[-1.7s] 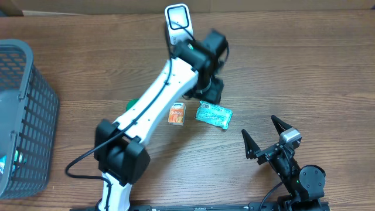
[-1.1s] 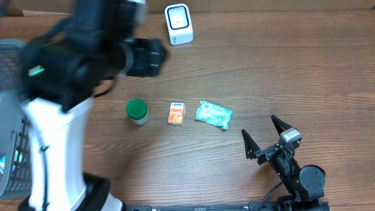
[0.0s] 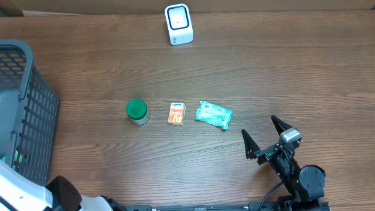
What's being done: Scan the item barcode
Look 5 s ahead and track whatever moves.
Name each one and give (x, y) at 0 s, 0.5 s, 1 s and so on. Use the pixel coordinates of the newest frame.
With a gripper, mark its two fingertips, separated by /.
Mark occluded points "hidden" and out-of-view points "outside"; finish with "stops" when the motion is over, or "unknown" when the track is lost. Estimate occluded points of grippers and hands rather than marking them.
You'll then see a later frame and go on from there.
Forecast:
small teal tissue packet: (11, 161) (11, 161) (11, 161) hidden hidden hidden hidden (3, 136) hidden hidden hidden
robot's left gripper: outside outside outside/(6, 117) outside/(12, 119) (3, 162)/(17, 143) (4, 169)/(19, 150) (18, 162)/(18, 162) outside outside (96, 76)/(96, 76) (166, 96)/(166, 96)

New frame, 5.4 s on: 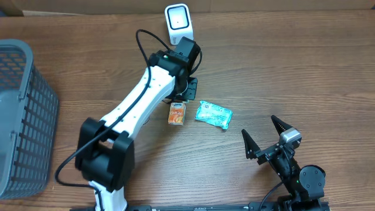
robot's left gripper: (183, 95)/(184, 95) (176, 95)/(191, 97) (169, 80)/(192, 83) (122, 50)/(160, 49) outside/(36, 64) outside outside outside outside outside outside

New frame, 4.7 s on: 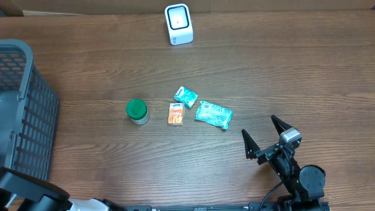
beige and brown snack pouch: hidden hidden hidden hidden (22, 151) (22, 153) (22, 151) (24, 143) (29, 136) (29, 128) (26, 121)
robot's left gripper: outside outside outside outside outside outside/(6, 132) (5, 148)/(32, 132) (19, 135)/(28, 126) (30, 127)/(30, 126) outside (4, 132)/(17, 116)

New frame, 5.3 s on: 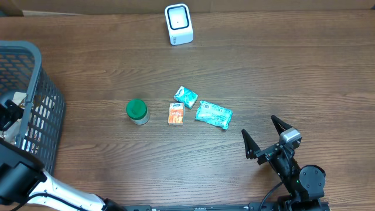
beige and brown snack pouch: (26, 121) (24, 124) (24, 124) (23, 124) (22, 124) (21, 125) (21, 125) (21, 125) (21, 126) (19, 103) (16, 54)
robot's left gripper: (4, 137)/(25, 116) (18, 123)/(43, 114) (12, 129)/(35, 122) (27, 124)/(28, 124) (29, 127)/(29, 127) outside/(10, 108) (8, 148)/(34, 129) (26, 142)/(41, 130) (34, 137)/(36, 136) (4, 121)/(5, 120) outside

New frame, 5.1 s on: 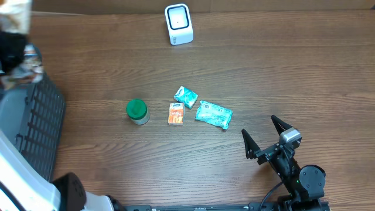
beige and brown snack pouch: (15, 41) (139, 52) (209, 79) (219, 97) (219, 104) stops
robot's left gripper: (16, 45)/(19, 43) (156, 57)/(158, 57) (212, 88)/(214, 88) (218, 103)/(228, 101) (205, 106)/(233, 100) (163, 73)/(203, 70) (44, 83)/(87, 62) (26, 99)/(65, 77) (28, 98)/(68, 78) stops

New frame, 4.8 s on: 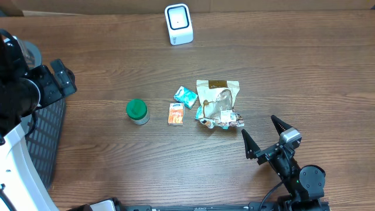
robot's right gripper: (243, 131)/(270, 117) (243, 131)/(270, 117) (242, 132)/(267, 118) (239, 140)/(260, 127) (242, 136)/(265, 124) (241, 123)/(266, 118) (234, 118)/(258, 120) (231, 114)/(254, 116) (230, 97)/(249, 98) (234, 99)/(249, 102) (232, 102)/(249, 106)

